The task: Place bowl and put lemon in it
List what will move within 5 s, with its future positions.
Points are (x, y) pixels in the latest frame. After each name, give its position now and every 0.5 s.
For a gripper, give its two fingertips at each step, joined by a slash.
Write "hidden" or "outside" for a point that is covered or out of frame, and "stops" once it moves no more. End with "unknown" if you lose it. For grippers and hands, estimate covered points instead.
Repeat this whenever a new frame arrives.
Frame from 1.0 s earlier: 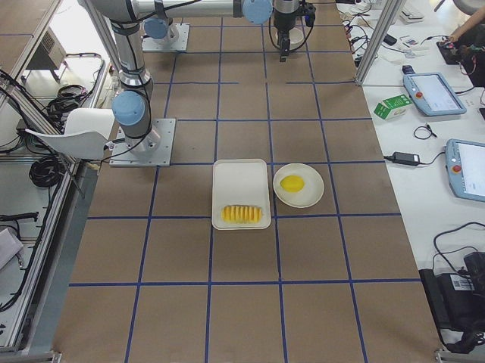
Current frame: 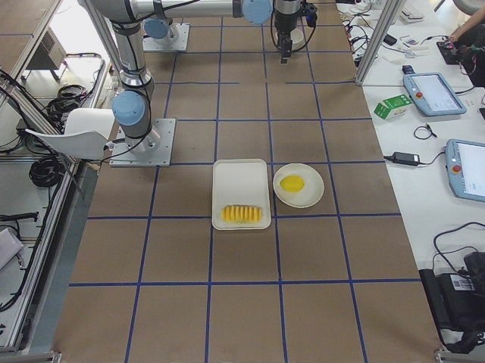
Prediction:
yellow lemon: (292, 184) (292, 184) (292, 184) (292, 184) (292, 184) (291, 183) (286, 168) (280, 153) (271, 131) (266, 105) (266, 80)
left gripper: (284, 63)/(283, 54) (294, 106)/(293, 96) (304, 149)/(302, 138) (306, 174)/(305, 163) (302, 183)/(300, 172) (298, 191)/(296, 179) (292, 176)/(291, 166) (287, 161)/(286, 152) (279, 139)/(278, 131) (273, 113)/(272, 105) (272, 88)/(271, 80)

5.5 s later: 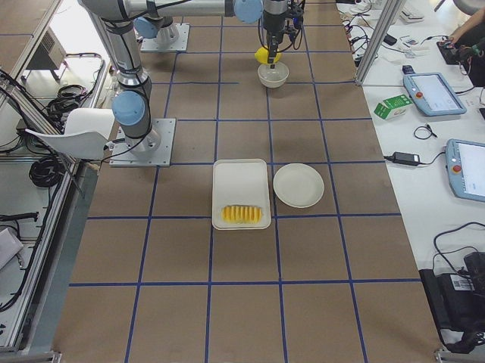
yellow lemon: (267, 55) (270, 56) (272, 57) (273, 61) (273, 68) (272, 75) stops
left gripper: (271, 63)/(271, 55) (274, 63)/(273, 56) (277, 63)/(276, 56) (278, 66)/(277, 60) (277, 73)/(276, 66) (276, 79)/(276, 72) (270, 63)/(270, 55) (265, 50)/(264, 42) (264, 56)/(264, 48) (264, 61)/(264, 53) (264, 61)/(264, 53)

